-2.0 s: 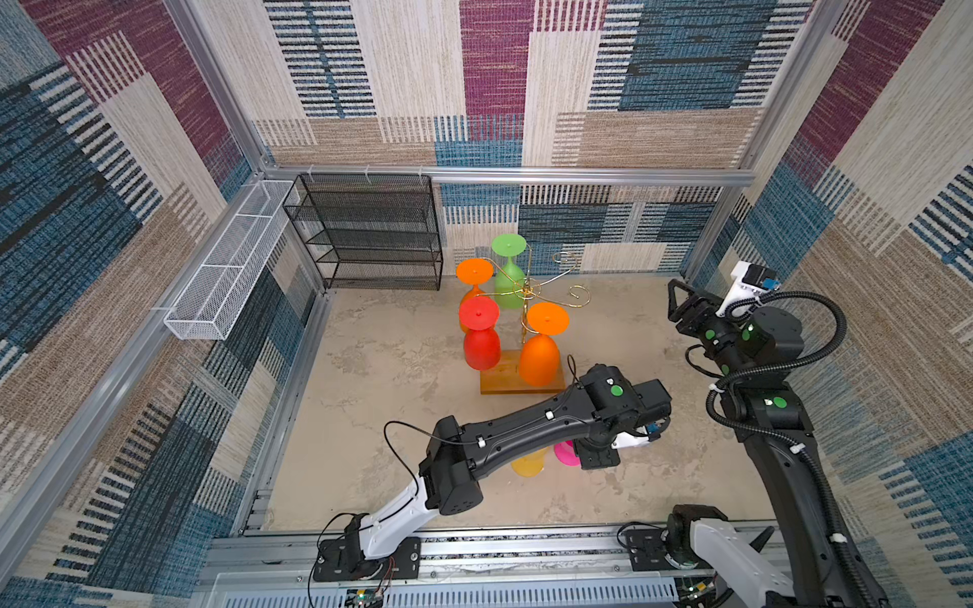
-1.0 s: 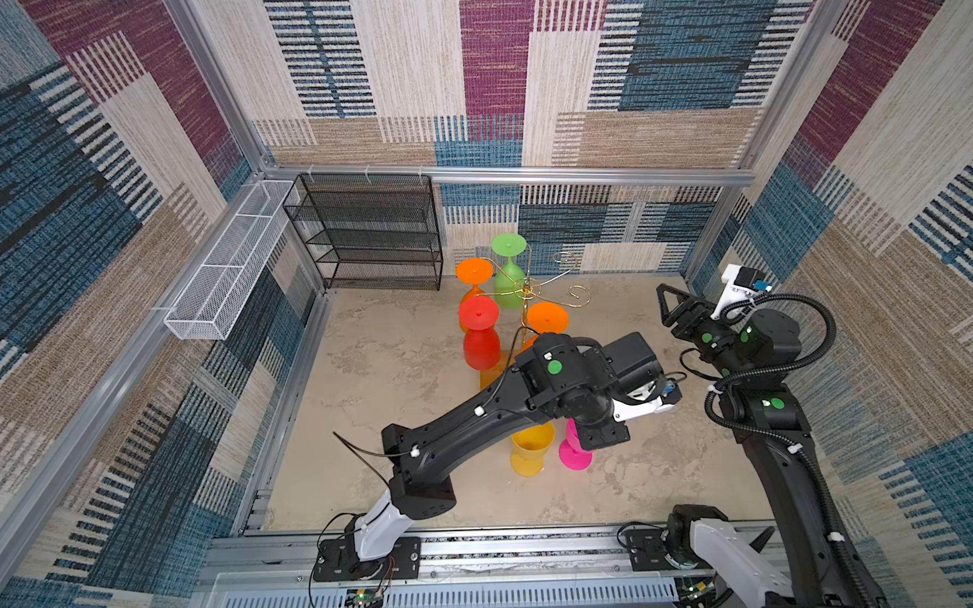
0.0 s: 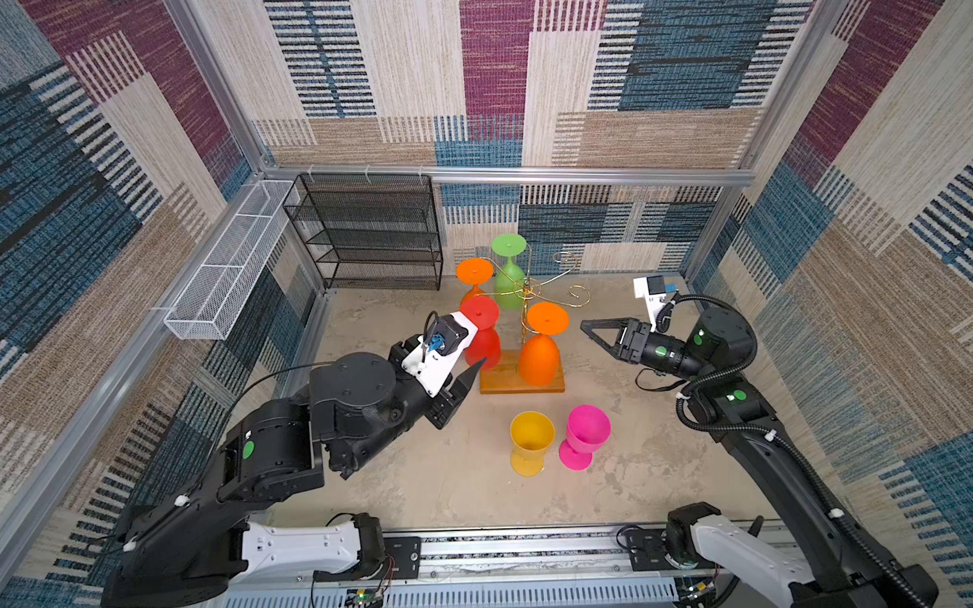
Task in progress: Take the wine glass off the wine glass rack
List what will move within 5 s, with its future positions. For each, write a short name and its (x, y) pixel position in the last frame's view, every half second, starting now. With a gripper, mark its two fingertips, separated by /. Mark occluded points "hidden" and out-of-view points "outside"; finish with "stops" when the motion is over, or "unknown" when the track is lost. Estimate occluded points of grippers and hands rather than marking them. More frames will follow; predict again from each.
orange wine glass: (541, 347) (541, 347) (541, 347) (542, 344) (541, 335) (542, 330) (543, 326) (538, 330) (533, 333) (538, 325) (541, 321)
robot's left gripper: (460, 337)/(485, 361) (452, 336)/(477, 358) (452, 335)/(477, 356) (455, 334)/(479, 356) (454, 337)/(478, 358) (449, 339)/(473, 359) (444, 341)/(468, 361) stops
robot's right gripper: (582, 325)/(584, 328) (563, 324)/(566, 328) (560, 321)/(563, 324) (559, 320)/(561, 322) (559, 319)/(560, 320) (559, 320)/(559, 320) (562, 312)/(562, 313) (552, 318)/(552, 318) (542, 314)/(543, 315) (547, 308)/(547, 308) (550, 304)/(550, 304)

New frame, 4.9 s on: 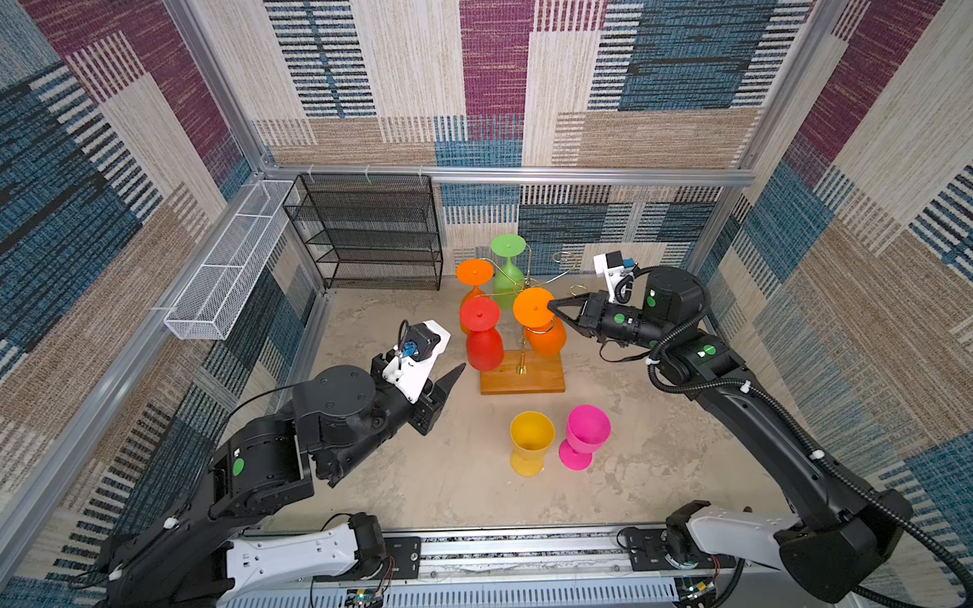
orange wine glass: (540, 322) (544, 316) (557, 321) (574, 322) (611, 304) (599, 277) (570, 273) (556, 283) (549, 288) (542, 286) (533, 289)
robot's left gripper: (441, 347)/(464, 366) (440, 348)/(463, 367) (440, 349)/(463, 368) (440, 349)/(463, 367) (466, 346)/(488, 364) (503, 327)/(522, 345) (498, 296)/(505, 308) (503, 285)/(503, 298) (504, 286)/(501, 295) (498, 295)/(497, 298) (494, 303)/(493, 305)
robot's right gripper: (549, 305)/(550, 305) (555, 301)/(555, 301) (562, 304)/(563, 305) (586, 314)/(586, 315) (633, 304)/(633, 304) (643, 278)/(643, 278) (622, 290)/(621, 289) (619, 300)/(617, 300) (611, 301)/(609, 301) (614, 291)/(612, 291) (628, 297)/(603, 293)

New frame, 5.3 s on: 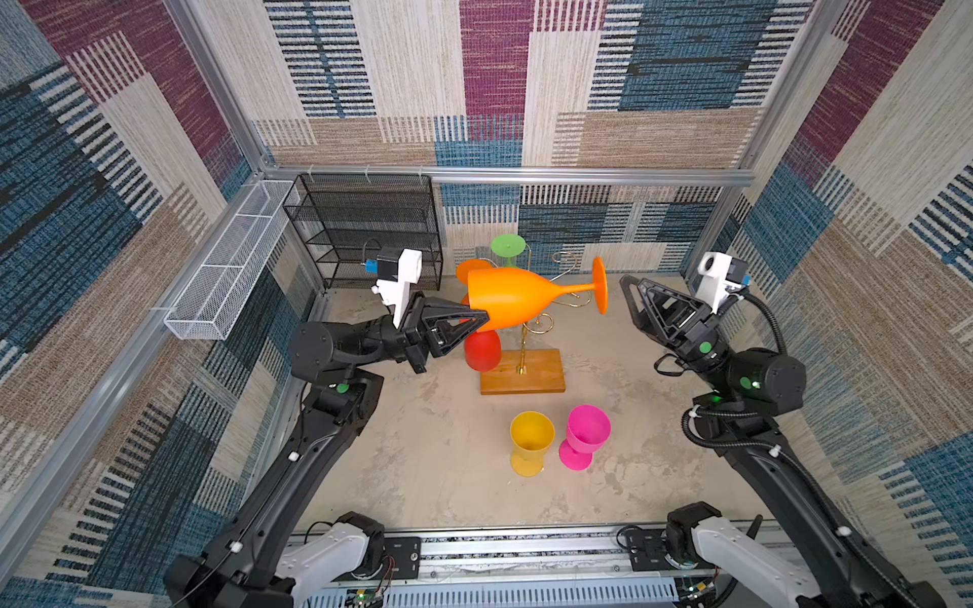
orange wine glass: (526, 295) (455, 303) (386, 330) (405, 371) (444, 420) (464, 439) hidden (479, 445) stops
robot's left gripper: (487, 313)/(487, 315) (434, 327)/(435, 329) (379, 348)/(381, 349) (403, 383)/(405, 383) (438, 425)/(440, 425) (468, 445)/(469, 446) (486, 453)/(487, 454) (493, 456)/(494, 457) (489, 450)/(498, 458) (475, 426)/(488, 437) (464, 392)/(479, 401)
robot's right gripper: (641, 282)/(624, 278) (656, 283)/(669, 286) (640, 289)/(656, 294) (637, 290)/(655, 295) (627, 292)/(644, 297) (622, 295)/(640, 301) (622, 296)/(640, 301) (622, 299)/(640, 303) (621, 300)/(638, 305) stops

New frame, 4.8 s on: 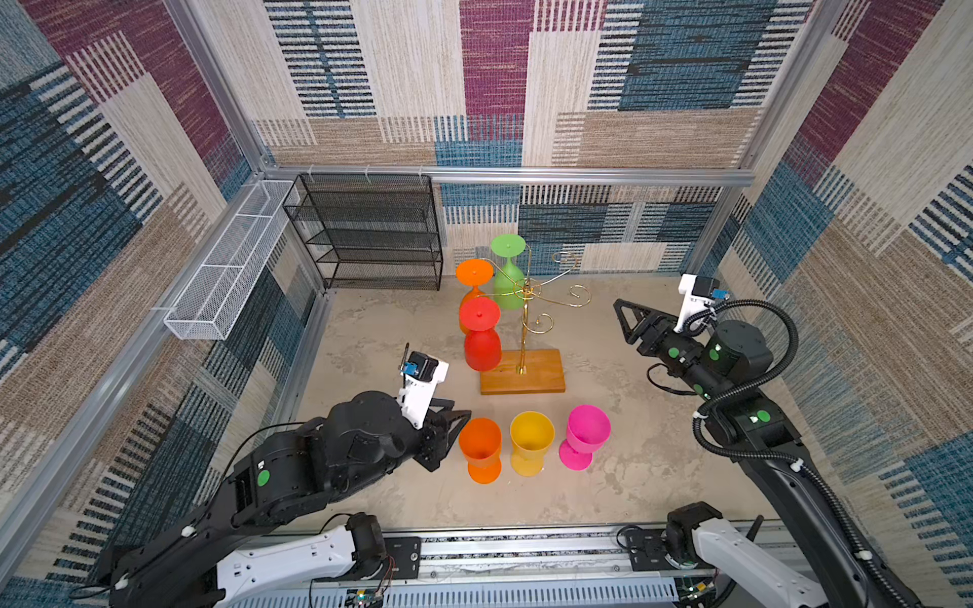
red wine glass: (480, 334) (480, 334) (480, 334) (480, 334) (480, 334) (480, 334) (481, 334) (476, 324) (474, 324) (471, 320) (470, 317)
robot's left gripper: (456, 406)/(472, 415) (454, 365)/(467, 367) (458, 336)/(463, 331) (464, 328)/(467, 322) (462, 327)/(465, 321) (466, 327)/(469, 321) (469, 324)/(471, 320) (468, 320)/(469, 319) (466, 320)/(467, 319) (461, 317)/(461, 316) (462, 313)/(462, 312)

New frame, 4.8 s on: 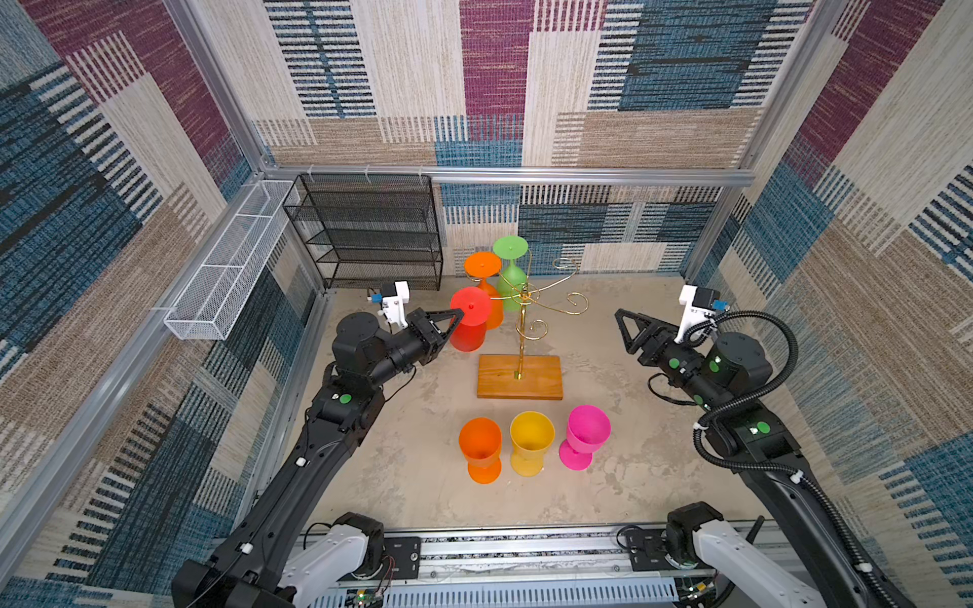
red wine glass: (470, 318) (470, 317) (470, 316) (478, 316) (485, 318) (489, 323) (480, 338) (445, 345) (455, 330) (501, 308) (547, 286)
robot's left gripper: (461, 313)/(462, 312) (459, 308)/(459, 307) (463, 308)/(463, 307) (471, 308)/(472, 307) (479, 311)/(479, 310) (486, 316)/(486, 315) (475, 334)/(476, 334) (427, 364)/(428, 364) (468, 296)/(468, 296) (498, 289)/(497, 289) (509, 294)/(508, 293)
robot's right gripper: (618, 312)/(635, 316) (617, 312)/(635, 316) (618, 313)/(635, 317) (618, 313)/(635, 317) (617, 314)/(635, 318) (618, 314)/(635, 318) (618, 312)/(635, 317) (618, 310)/(635, 314) (616, 311)/(627, 301) (602, 306)/(599, 290) (603, 301)/(591, 289)

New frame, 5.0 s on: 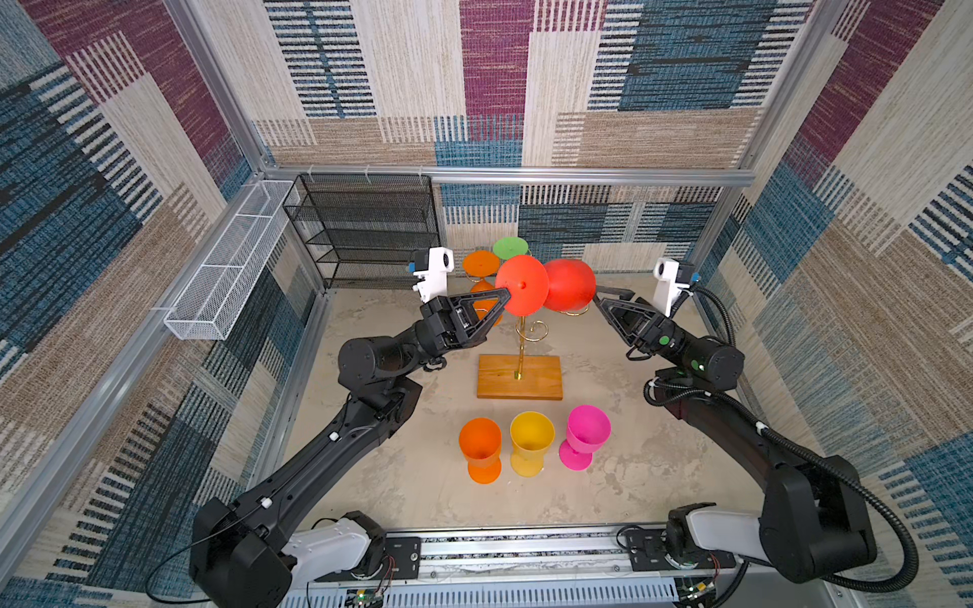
red wine glass: (547, 286) (564, 289) (569, 292) (582, 297) (591, 301) (599, 306) (629, 264) (665, 260) (651, 317) (622, 366) (608, 387)
robot's left gripper: (509, 294)/(508, 293) (533, 295)/(531, 295) (534, 296)/(533, 296) (533, 296)/(532, 295) (533, 292)/(532, 292) (533, 286)/(532, 285) (544, 293)/(530, 286) (539, 305)/(530, 308) (506, 333)/(509, 346) stops
robot's right gripper: (603, 301)/(591, 289) (599, 300)/(588, 291) (603, 303)/(592, 296) (617, 317)/(607, 305) (623, 325)/(615, 312) (623, 326)/(621, 323) (630, 292)/(630, 291) (686, 244)/(688, 244) (637, 319)/(638, 319) (602, 369)/(603, 369) (595, 386)/(596, 386)

